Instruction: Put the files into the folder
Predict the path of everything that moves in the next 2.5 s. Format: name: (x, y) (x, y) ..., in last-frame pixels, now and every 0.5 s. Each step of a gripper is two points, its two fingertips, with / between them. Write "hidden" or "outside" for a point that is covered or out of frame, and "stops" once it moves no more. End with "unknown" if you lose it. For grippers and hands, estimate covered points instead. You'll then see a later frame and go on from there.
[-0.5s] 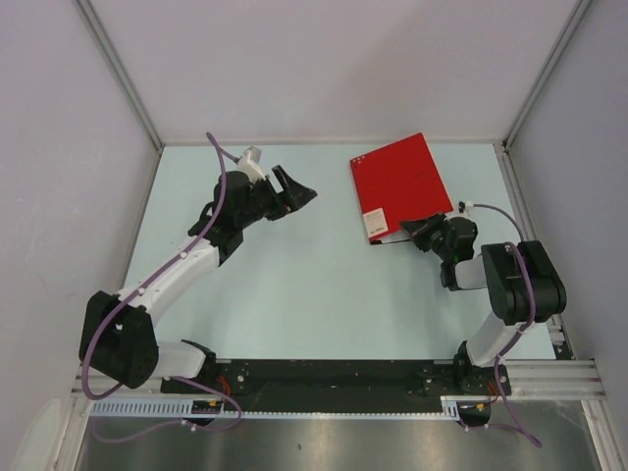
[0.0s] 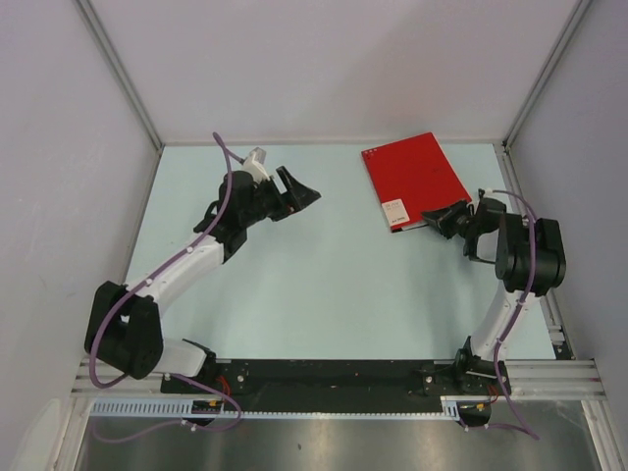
red folder with white label: (415, 183) (335, 202) (258, 219) (207, 229) stops
robot's left gripper: (299, 203)/(318, 194) (300, 205)/(319, 196) (278, 199)/(299, 194) (271, 201)/(293, 195) (262, 183)/(287, 179) (229, 151)/(262, 157)
robot's right gripper: (422, 214)/(422, 214) (391, 215)/(391, 215) (285, 251)/(285, 251) (252, 239)/(253, 240) (300, 223)/(319, 230) (378, 179)/(416, 171)

